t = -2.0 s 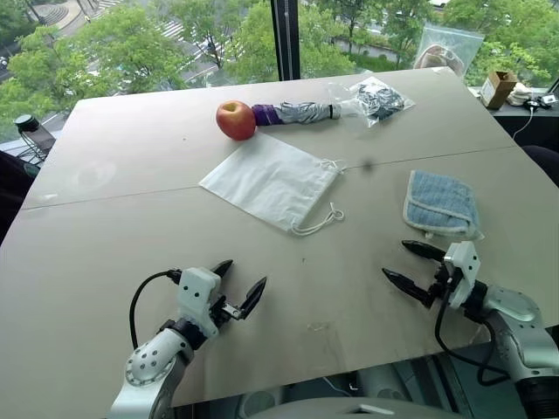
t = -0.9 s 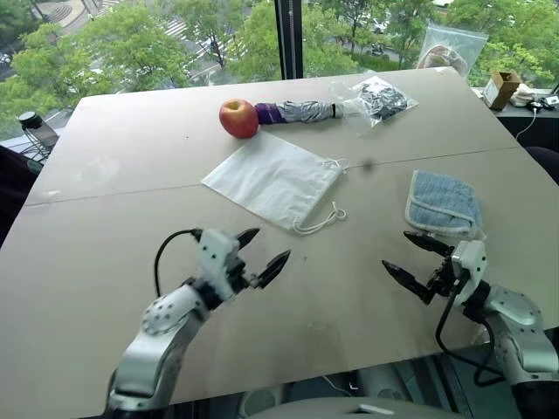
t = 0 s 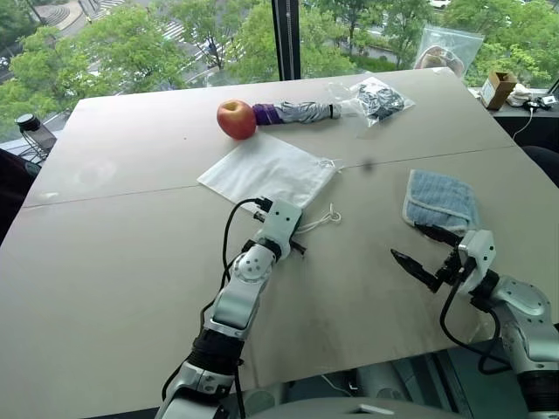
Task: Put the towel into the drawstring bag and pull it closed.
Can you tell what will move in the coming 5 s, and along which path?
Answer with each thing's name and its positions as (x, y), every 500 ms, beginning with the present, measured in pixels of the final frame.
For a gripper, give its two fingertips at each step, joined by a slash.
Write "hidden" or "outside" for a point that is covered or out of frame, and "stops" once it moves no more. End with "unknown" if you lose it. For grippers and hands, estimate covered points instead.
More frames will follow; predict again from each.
white drawstring bag: (268, 181) (255, 167) (219, 182) (172, 205) (157, 218) (153, 226) (151, 226) (147, 224) (145, 223) (142, 220) (138, 215)
left gripper: (290, 216)/(298, 219) (269, 186)/(276, 187) (233, 201)/(240, 201) (188, 229)/(195, 229) (175, 241)/(190, 245) (159, 248)/(199, 254) (166, 251)/(196, 255) (170, 252)/(186, 255) (160, 248)/(187, 254) (148, 246)/(177, 249) (147, 239)/(167, 240)
right gripper: (390, 250)/(414, 224) (390, 245)/(414, 219) (383, 245)/(406, 219) (373, 250)/(393, 221) (363, 253)/(381, 219) (363, 253)/(380, 220) (364, 253)/(381, 220) (363, 251)/(382, 219) stops

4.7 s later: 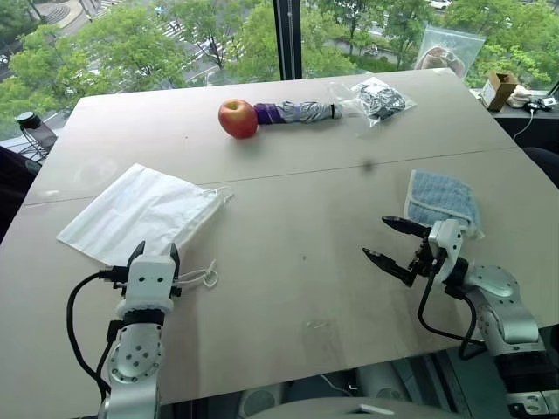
white drawstring bag: (141, 218) (136, 213) (133, 209) (161, 185) (176, 177) (188, 177) (204, 174) (223, 176) (237, 179) (241, 166) (250, 149)
folded blue towel: (442, 204) (442, 204) (442, 204) (442, 204) (442, 208) (444, 215) (400, 210) (336, 208) (304, 219) (297, 202) (281, 166)
left gripper: (144, 241)/(173, 243) (148, 238)/(164, 239) (152, 234)/(157, 234) (157, 193)/(162, 193) (164, 181)/(169, 181) (172, 179)/(177, 179) (190, 173)/(195, 174) (224, 177)/(229, 178) (255, 184)/(259, 186) (263, 188)/(268, 190) (277, 188)/(282, 190)
right gripper: (362, 249)/(382, 217) (362, 247)/(382, 216) (362, 244)/(383, 215) (412, 208)/(437, 192) (430, 207)/(451, 194) (433, 219)/(442, 210) (393, 213)/(396, 208) (331, 210)/(333, 206) (302, 219)/(304, 215) (296, 203)/(298, 199) (285, 171)/(288, 166)

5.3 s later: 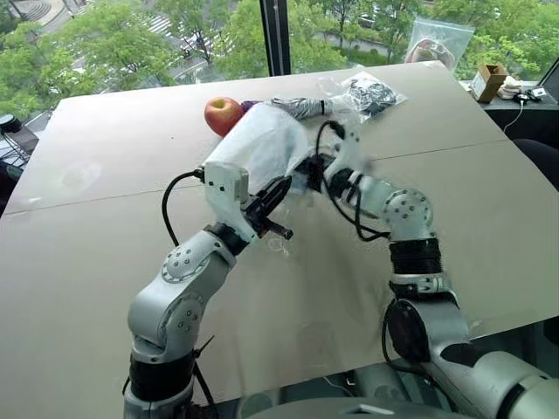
white drawstring bag: (257, 152) (236, 189) (238, 187) (240, 186) (237, 189) (233, 191) (231, 191) (231, 186) (231, 168) (272, 158) (289, 140)
folded blue towel: (273, 155) (255, 188) (257, 189) (259, 191) (255, 192) (252, 193) (251, 194) (250, 188) (248, 169) (283, 160) (303, 144)
left gripper: (286, 176)/(291, 177) (254, 172)/(259, 174) (251, 176)/(256, 178) (252, 183)/(257, 185) (261, 201)/(271, 208) (270, 220)/(284, 231) (276, 235)/(288, 243) (232, 220)/(237, 222) (107, 162)/(112, 162) (80, 183)/(86, 182) (0, 98)/(5, 98)
right gripper: (281, 167)/(286, 159) (299, 200)/(318, 189) (312, 190)/(322, 184) (325, 186)/(329, 182) (327, 185)/(331, 182) (329, 184)/(334, 181) (332, 184)/(336, 181) (343, 176)/(347, 173) (363, 155)/(368, 153) (418, 144)/(422, 143) (467, 58)/(473, 57)

